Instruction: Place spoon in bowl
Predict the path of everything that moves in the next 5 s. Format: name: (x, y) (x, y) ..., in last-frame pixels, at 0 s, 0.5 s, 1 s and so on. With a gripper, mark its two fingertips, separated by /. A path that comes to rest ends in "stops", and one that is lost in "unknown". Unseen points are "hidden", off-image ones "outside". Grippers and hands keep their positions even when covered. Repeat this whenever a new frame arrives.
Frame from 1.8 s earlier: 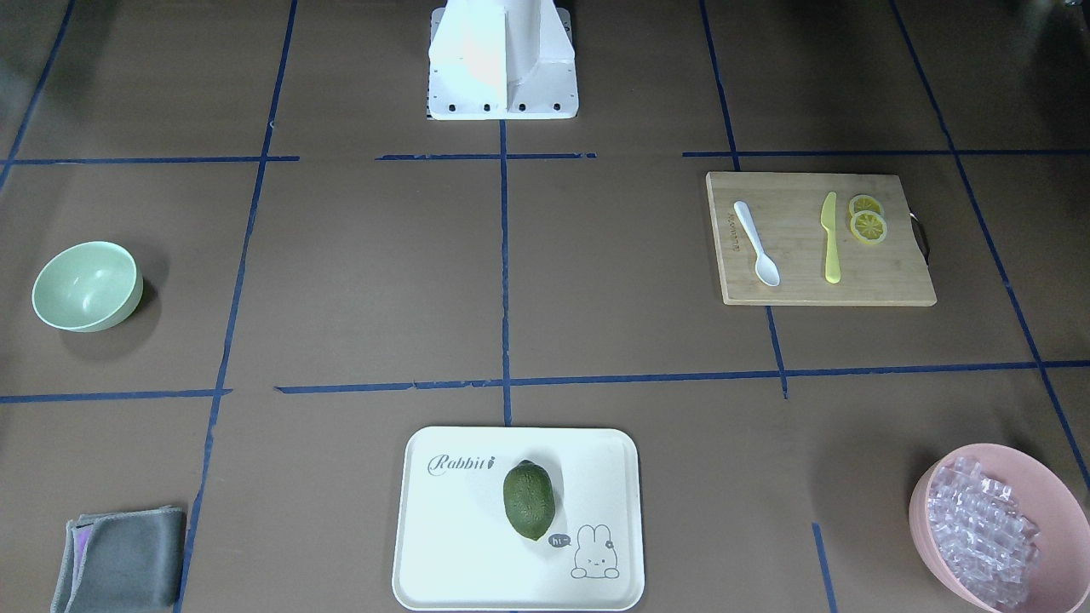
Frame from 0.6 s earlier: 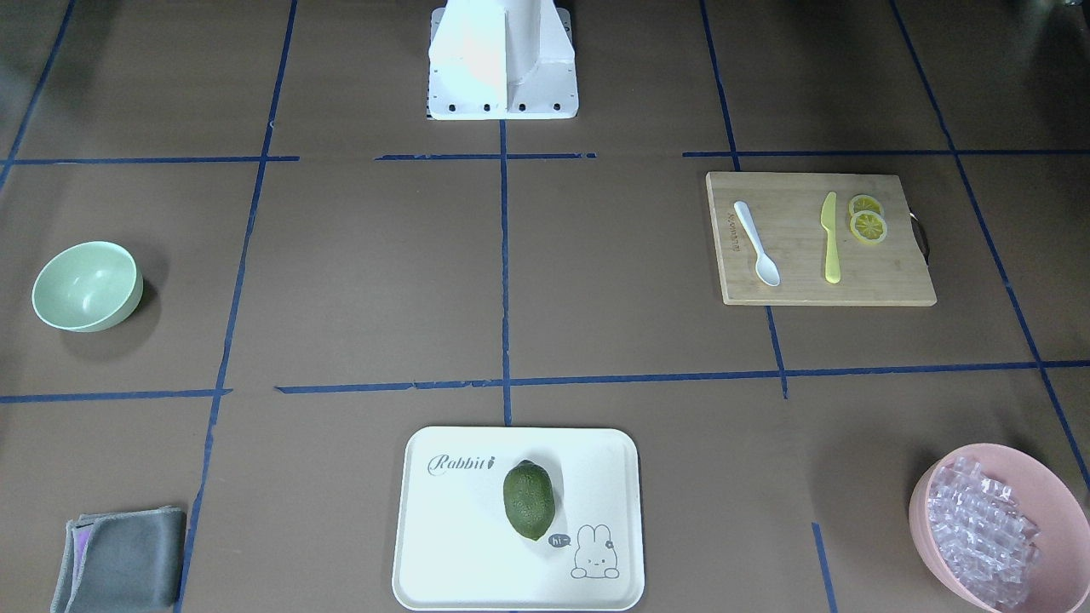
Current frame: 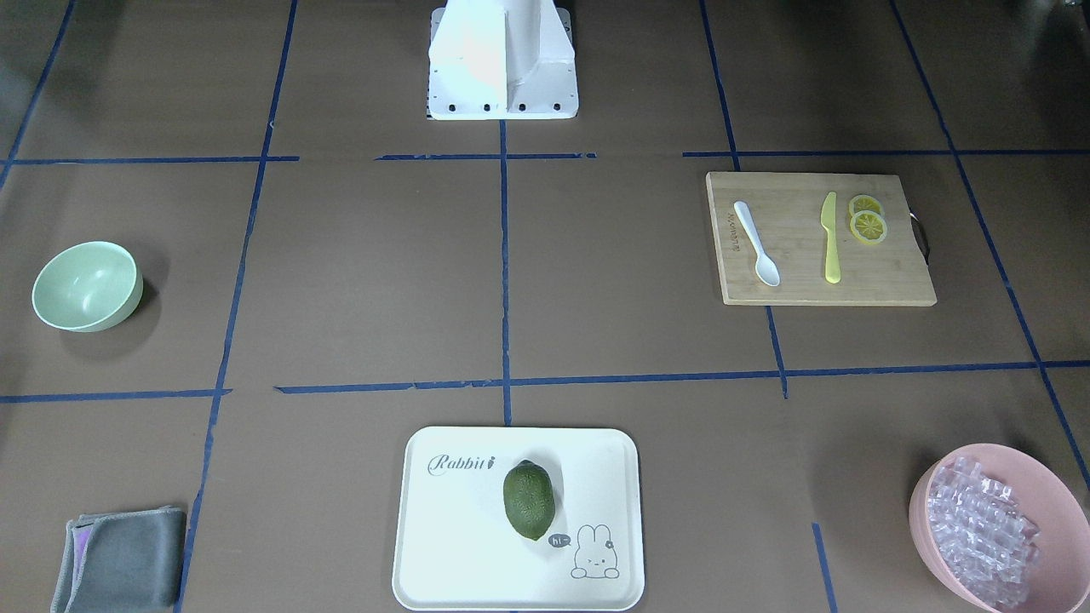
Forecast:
mint green bowl: (87, 286) (87, 286) (87, 286) (87, 286) (87, 286) (87, 286) (95, 280) (107, 271) (280, 256) (418, 245) (453, 243)
robot's right gripper: outside outside (14, 297)/outside (63, 298)/(6, 299) (70, 296)/(15, 296) (68, 296)/(31, 296) (54, 291)/(51, 291) (71, 280)/(68, 281) (221, 261)/(218, 261) (407, 252)/(404, 252) (441, 252)/(439, 252)

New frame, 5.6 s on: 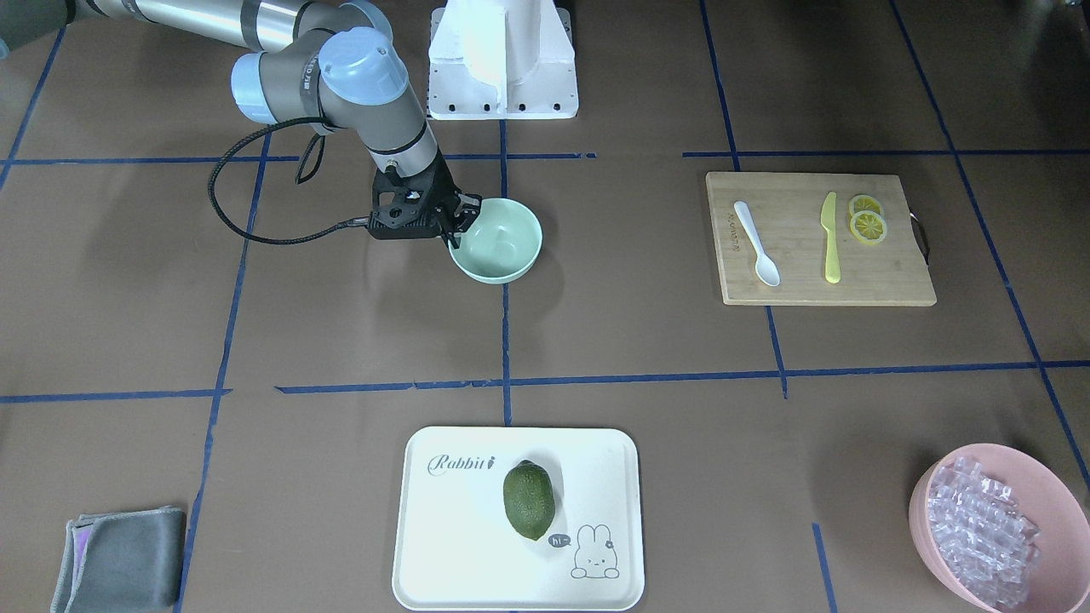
robot's left gripper: outside outside outside outside (1073, 208)/(1007, 204) (941, 213)/(878, 215) (838, 222)/(782, 227) (794, 241)/(740, 245) (781, 250)/(731, 253) (777, 250)/(735, 253) (764, 252)/(747, 253)
robot's right gripper: (457, 243)/(454, 243) (468, 237)/(465, 237) (479, 235)/(458, 237) (490, 230)/(434, 235) (441, 248)/(379, 251) (324, 274)/(253, 284) (183, 291)/(104, 307) (58, 292)/outside (12, 290)/outside stops

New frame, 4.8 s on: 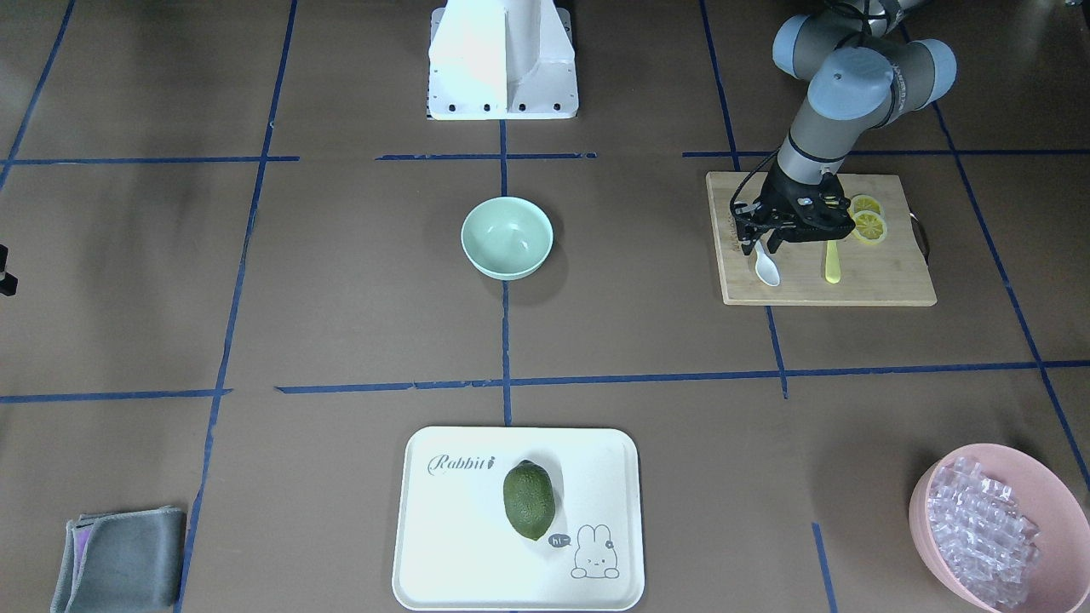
white plastic spoon: (758, 245) (738, 224) (719, 203) (633, 201) (532, 206) (516, 201) (512, 208) (512, 221) stops
robot's left gripper: (768, 251)/(744, 253) (759, 249)/(751, 250) (737, 204)/(728, 205) (598, 197)/(590, 198) (530, 205)/(522, 206) (510, 195)/(501, 195) (511, 197)/(498, 197) (532, 195)/(481, 198) (603, 215)/(545, 219) (761, 220)/(699, 220) (946, 225)/(880, 222)
robot's right gripper: (11, 289)/outside (11, 288)/outside (5, 282)/outside outside outside outside outside outside outside outside outside

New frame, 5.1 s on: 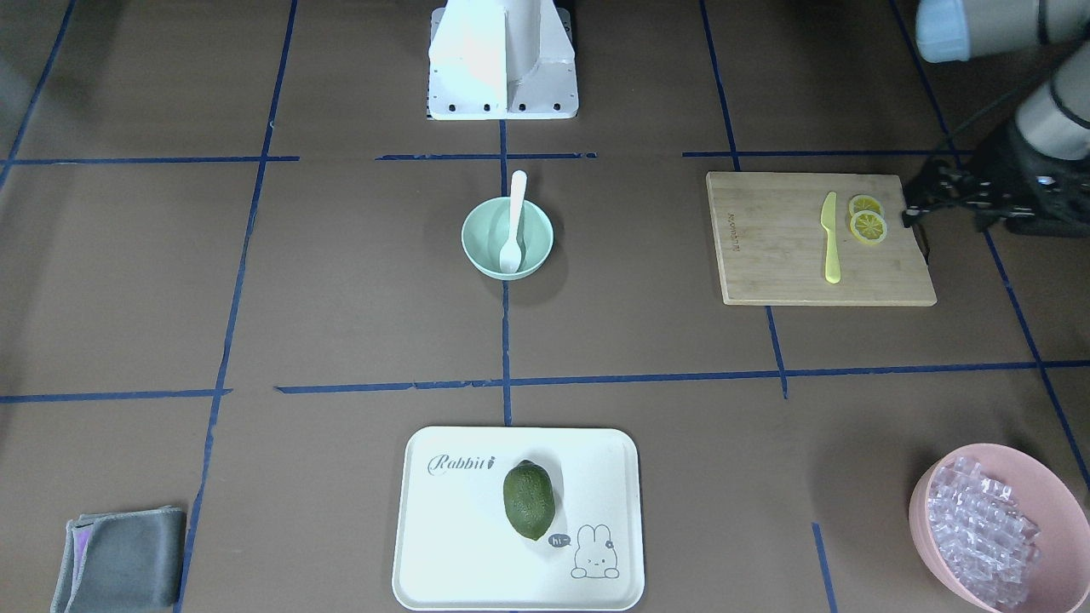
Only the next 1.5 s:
robot's left gripper: (970, 227)/(903, 224) outside/(1072, 239) outside outside

